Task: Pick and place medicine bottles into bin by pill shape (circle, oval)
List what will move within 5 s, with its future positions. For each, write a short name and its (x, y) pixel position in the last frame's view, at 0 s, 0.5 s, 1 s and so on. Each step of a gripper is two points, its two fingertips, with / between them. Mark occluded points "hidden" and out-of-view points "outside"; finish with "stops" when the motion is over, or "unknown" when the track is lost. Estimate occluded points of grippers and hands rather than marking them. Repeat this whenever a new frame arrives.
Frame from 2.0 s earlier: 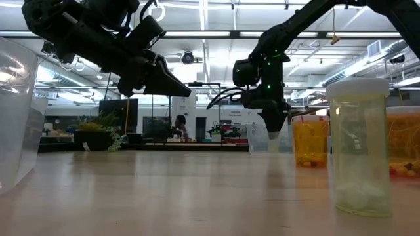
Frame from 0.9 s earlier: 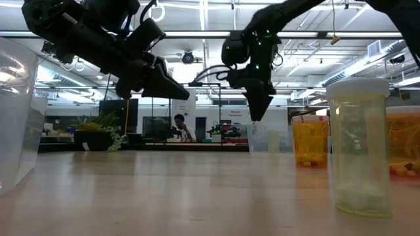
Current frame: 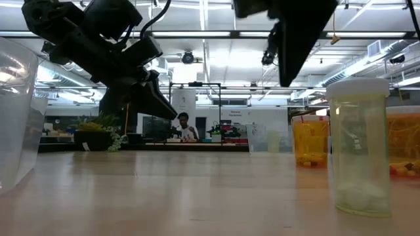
pale yellow pill bottle: (360, 147) (360, 147) (360, 147) (362, 147) (346, 130) (318, 102) (290, 74) (293, 90) hidden hidden hidden
robot's right gripper: (293, 77)/(288, 85) (309, 73)/(294, 87) (310, 59)/(282, 78) (348, 91)/(302, 95) (371, 137)/(331, 132) (327, 96)/(310, 96) (274, 49)/(271, 49) (291, 88)/(293, 87) (306, 117)/(309, 117) (309, 131)/(312, 132) (309, 132)/(313, 133)

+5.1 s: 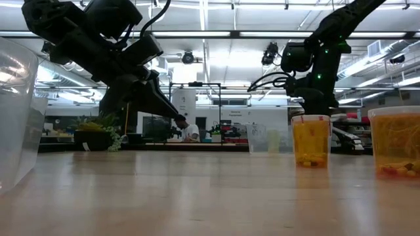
taped orange pill bottle: (310, 142) (310, 142) (310, 142) (310, 142) (310, 142) (306, 142) (305, 142) (304, 142) (304, 142) (304, 142) (300, 142)
orange pill bottle with white cap: (398, 142) (398, 142) (398, 142) (398, 142) (398, 142) (392, 142) (400, 142) (405, 142) (405, 142) (392, 142) (371, 142)
robot's left gripper: (177, 114)/(176, 116) (178, 112)/(177, 114) (195, 84)/(194, 84) (207, 69)/(206, 68) (207, 70)/(206, 69) (205, 74)/(204, 73) (204, 76)/(203, 76) (203, 78)/(202, 77) (201, 81)/(201, 81) (200, 83)/(199, 83) (199, 85)/(198, 85)
robot's right gripper: (309, 132)/(313, 133) (304, 128)/(309, 128) (304, 104)/(308, 105) (311, 91)/(313, 95) (331, 132)/(330, 133) (315, 159)/(315, 160) (314, 153)/(313, 153) (319, 116)/(317, 117) (342, 130)/(340, 127) (331, 151)/(331, 147) (310, 156)/(313, 152)

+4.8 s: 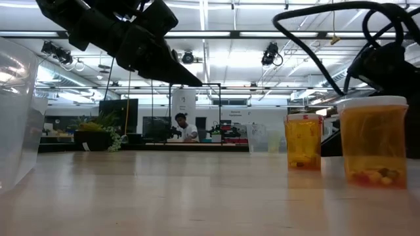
taped orange pill bottle: (304, 142) (293, 142) (283, 141) (273, 141) (263, 141) (263, 141) (278, 140) (373, 153) (406, 155) (404, 156) (400, 157)
robot's left gripper: (200, 84)/(199, 84) (199, 85)/(198, 84) (200, 84)/(199, 84) (199, 84)/(198, 84) (205, 86)/(204, 85) (229, 123)/(228, 124) (244, 132)/(242, 133) (255, 133)/(259, 135) (248, 136)/(248, 140) (237, 119)/(231, 118) (220, 104)/(212, 99)
robot's right gripper: (317, 153)/(319, 149) (299, 149)/(302, 145) (280, 146)/(284, 142) (260, 145)/(263, 142) (283, 128)/(284, 125) (298, 82)/(298, 81) (303, 77)/(302, 76) (307, 73)/(305, 72) (366, 91)/(364, 94) outside (363, 142)/(358, 144)

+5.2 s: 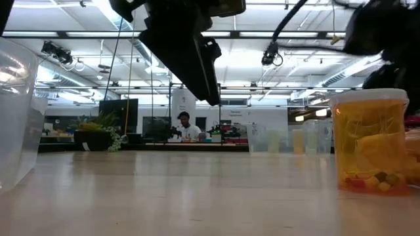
taped orange pill bottle: (398, 157) (401, 158) (372, 157) (357, 158) (351, 158) stops
orange pill bottle with white cap: (370, 142) (370, 142) (313, 142) (292, 141) (283, 141) (283, 141) (283, 141) (283, 141) (273, 141) (247, 141) (247, 141)
robot's left gripper: (216, 104)/(207, 100) (213, 103)/(202, 98) (164, 109)/(139, 105) (183, 96)/(158, 83) (224, 99)/(203, 81) (261, 82)/(259, 47) (289, 101)/(298, 87) (288, 114)/(297, 114) (286, 113)/(290, 113) (221, 84)/(208, 70) (211, 100)/(202, 94)
robot's right gripper: (389, 125)/(378, 130) outside (371, 165)/(354, 167) (321, 156)/(312, 158) (375, 153)/(359, 155) (370, 150)/(355, 151) (363, 147)/(350, 148) (362, 145)/(349, 146) (361, 145)/(348, 146) (359, 144)/(346, 144) (355, 140)/(343, 141)

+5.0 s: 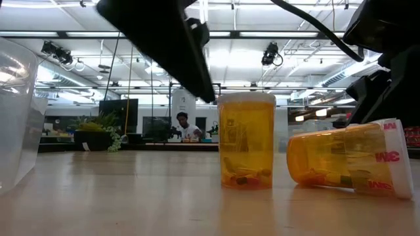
orange pill bottle with white cap: (247, 141) (247, 141) (247, 141) (245, 141) (241, 140) (227, 126) (189, 113) (117, 56) (60, 36) (14, 32) (0, 29)
robot's left gripper: (211, 100)/(202, 94) (225, 105)/(221, 86) (245, 127)/(244, 119) (262, 120)/(270, 113) (258, 121)/(261, 118) (229, 111)/(224, 105) (198, 102)/(182, 90) (138, 54)/(106, 28) (94, 36)/(51, 8) (22, 22)/outside outside
robot's right gripper: (355, 140)/(343, 141) (355, 140)/(343, 141) (354, 139)/(342, 141) (354, 140)/(341, 141) (354, 140)/(341, 141) (345, 136)/(335, 137) (345, 136)/(335, 137) stops

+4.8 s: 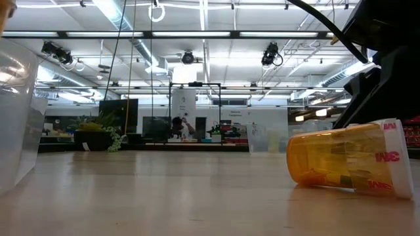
taped orange pill bottle: (351, 158) (351, 158) (351, 158) (351, 158) (351, 158) (351, 158) (351, 158) (292, 155) (258, 154) (253, 154) (252, 152)
robot's left gripper: outside outside outside (0, 101)/outside (52, 48)/outside (134, 81)/(101, 65) (187, 101)/(170, 100) (210, 88)/(194, 87) (234, 113)/(230, 121) (246, 144)/(247, 153) (244, 159)/(242, 169)
robot's right gripper: (343, 135)/(333, 136) (340, 131)/(331, 133) (339, 130)/(330, 132) (339, 130)/(330, 132) (366, 144)/(351, 146) outside/(395, 160) outside/(396, 136) (339, 142)/(324, 144) (289, 138)/(283, 140) (286, 137)/(281, 139) (298, 132)/(290, 134)

